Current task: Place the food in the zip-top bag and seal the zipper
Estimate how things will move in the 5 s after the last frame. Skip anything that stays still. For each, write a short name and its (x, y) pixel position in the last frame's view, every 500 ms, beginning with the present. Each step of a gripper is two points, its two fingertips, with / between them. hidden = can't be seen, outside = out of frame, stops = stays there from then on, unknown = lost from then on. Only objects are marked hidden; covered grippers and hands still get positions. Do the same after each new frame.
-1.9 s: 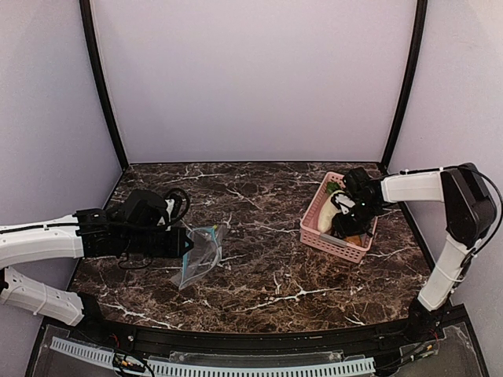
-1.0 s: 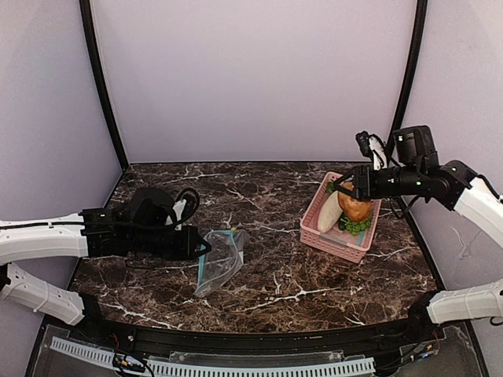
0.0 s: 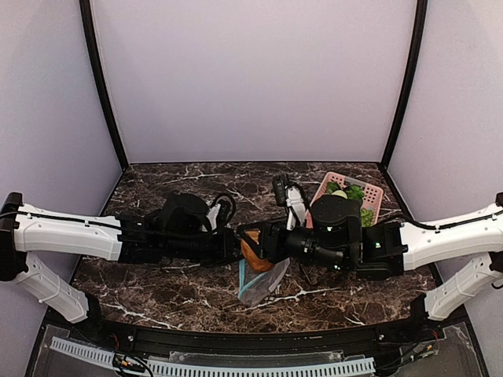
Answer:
clear zip-top bag with blue zipper: (263, 269) (263, 269) (262, 269) (259, 269) (257, 269) (256, 270) (257, 268) (258, 266) (254, 267) (248, 263) (245, 264)
orange-brown bread roll: (258, 251) (255, 248) (256, 257) (255, 273) (255, 279) (255, 280) (256, 278) (256, 277) (255, 278) (246, 272) (246, 272)
left gripper: (247, 249)/(247, 251) (247, 250)/(247, 252) (247, 251)/(247, 253) (248, 251)/(248, 254) (248, 252)/(248, 255) (246, 254)/(246, 256) (250, 254)/(250, 257) (252, 262)/(252, 265) (245, 265)/(245, 268) (240, 261)/(240, 263) (235, 265)/(235, 267)
right gripper: (240, 228)/(238, 232) (240, 224)/(239, 232) (242, 239)/(242, 246) (249, 238)/(248, 246) (266, 250)/(264, 258) (273, 254)/(272, 259) (272, 248)/(272, 252) (271, 245)/(271, 249) (265, 242)/(263, 248) (313, 208)/(312, 215) (340, 198)/(344, 205)

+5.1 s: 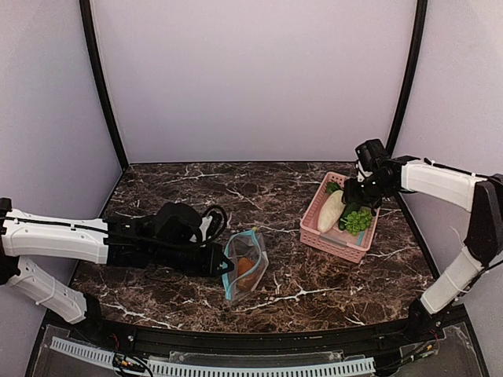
clear zip-top bag with blue zipper: (244, 265) (243, 264) (243, 264) (243, 264) (240, 262) (249, 267) (253, 275) (252, 276) (249, 276) stops
orange-brown bread roll: (246, 272) (246, 272) (245, 272) (245, 272) (241, 272) (248, 278) (252, 285) (252, 285) (250, 283) (244, 281) (244, 283)
green cucumber: (350, 211) (350, 211) (350, 210) (353, 204) (361, 182) (316, 200) (265, 215) (252, 224) (256, 250) (255, 276) (257, 275)
left gripper: (234, 265)/(234, 268) (233, 264)/(233, 267) (233, 264)/(233, 266) (232, 263)/(232, 265) (231, 260)/(231, 262) (240, 263)/(240, 265) (245, 269)/(245, 271) (245, 269)/(245, 272) (243, 267)/(243, 269) stops
right gripper: (343, 197)/(348, 204) (346, 198)/(354, 204) (347, 198)/(357, 202) (352, 192)/(360, 196) (359, 165)/(363, 169) (314, 180)/(311, 184) (262, 199)/(258, 203) (247, 212)/(243, 217) (253, 240)/(250, 245) (254, 252)/(253, 258) (266, 250)/(264, 256)

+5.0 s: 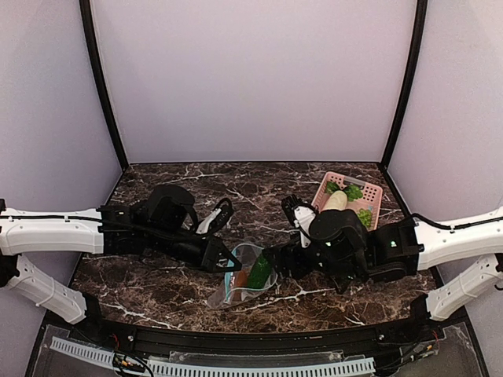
clear zip-top bag with blue zipper: (245, 276) (249, 276) (244, 279) (244, 280) (245, 279) (246, 274) (246, 274) (250, 275) (255, 280) (259, 276) (262, 272)
orange-brown bread roll: (244, 283) (248, 284) (242, 284) (242, 284) (243, 283) (249, 279) (250, 277) (255, 277) (262, 278) (266, 275) (268, 272)
green cucumber: (257, 275) (260, 268) (256, 276) (256, 276) (253, 274) (248, 270) (244, 274) (244, 279) (247, 289) (253, 290) (257, 291)
left gripper: (241, 266)/(241, 269) (240, 268)/(240, 270) (240, 270)/(240, 272) (240, 271)/(240, 274) (240, 271)/(241, 273) (240, 257)/(242, 262) (241, 261)/(242, 266) (243, 269)/(241, 274) (248, 283)/(246, 288) (247, 272)/(246, 278) (244, 270)/(244, 276)
right gripper: (266, 250)/(264, 256) (277, 254)/(275, 260) (275, 261)/(274, 266) (271, 267)/(269, 272) (267, 266)/(265, 269) (258, 254)/(257, 257) (256, 254)/(255, 257) (255, 254)/(254, 258) (255, 258)/(254, 261) (262, 260)/(261, 263) (267, 260)/(267, 263)

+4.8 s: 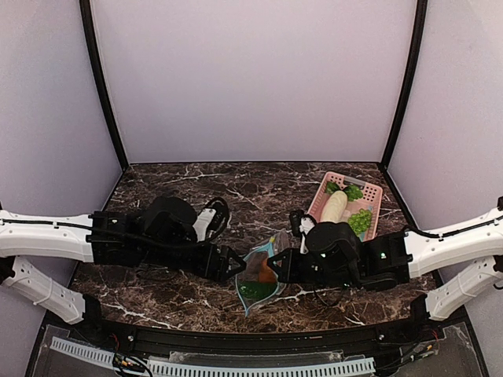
clear zip-top bag with blue zipper: (262, 272) (262, 272) (263, 273) (255, 278) stops
orange-brown bread roll: (268, 272) (268, 272) (268, 273) (256, 278) (247, 282) (249, 280) (248, 279) stops
left gripper: (244, 262)/(244, 268) (244, 283)/(244, 288) (243, 287)/(243, 290) (244, 282)/(244, 285) (244, 280)/(245, 284) (244, 286)/(246, 293) (240, 296)/(239, 301) (236, 299)/(234, 303) (233, 293)/(233, 296) stops
right gripper: (267, 260)/(267, 263) (268, 261)/(268, 264) (267, 261)/(267, 264) (269, 263)/(268, 267) (270, 264)/(269, 268) (272, 260)/(271, 263) (271, 257)/(270, 260) (271, 255)/(270, 258) (271, 250)/(270, 253) (263, 242)/(263, 246) (254, 256)/(257, 261)

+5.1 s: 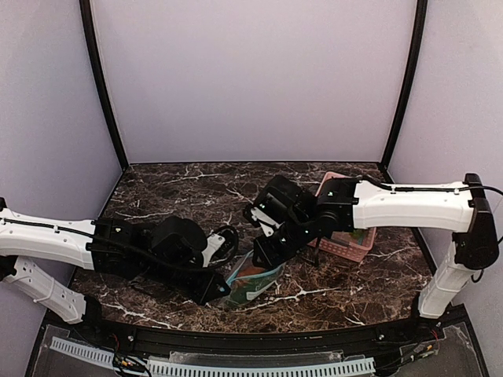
bunch of green grapes: (359, 222) (359, 222) (359, 222) (359, 222) (360, 222) (363, 218) (365, 202) (342, 209) (302, 229) (279, 238) (270, 249)
right gripper: (254, 260)/(258, 265) (258, 244)/(262, 250) (306, 219)/(310, 226) (336, 215)/(343, 222) (345, 221)/(356, 224) (353, 216)/(360, 219) (361, 192)/(364, 195) (338, 194)/(340, 198) (297, 213)/(299, 218) (272, 222)/(274, 227) (262, 237)/(264, 241)

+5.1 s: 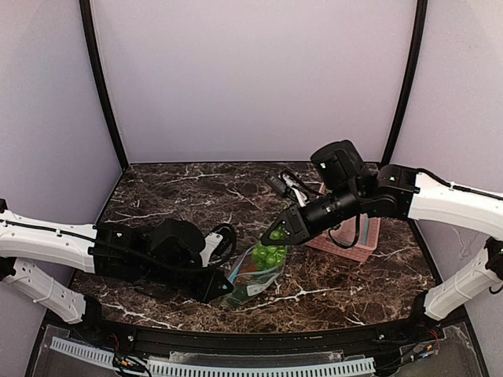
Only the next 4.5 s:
clear zip-top bag with blue zipper: (255, 274) (255, 275) (255, 278) (254, 281) (254, 282) (252, 283) (251, 283) (251, 284) (251, 280) (251, 277)
bunch of green grapes: (270, 251) (263, 253) (263, 259) (266, 268) (265, 272) (261, 270) (254, 281) (253, 275) (255, 271) (256, 267)
right gripper: (261, 239)/(263, 243) (254, 240)/(256, 244) (254, 246)/(256, 250) (258, 259)/(261, 265) (254, 265)/(257, 270) (249, 255)/(251, 262) (240, 273)/(245, 282) (238, 265)/(241, 270) (241, 259)/(243, 264) (243, 254)/(245, 259)

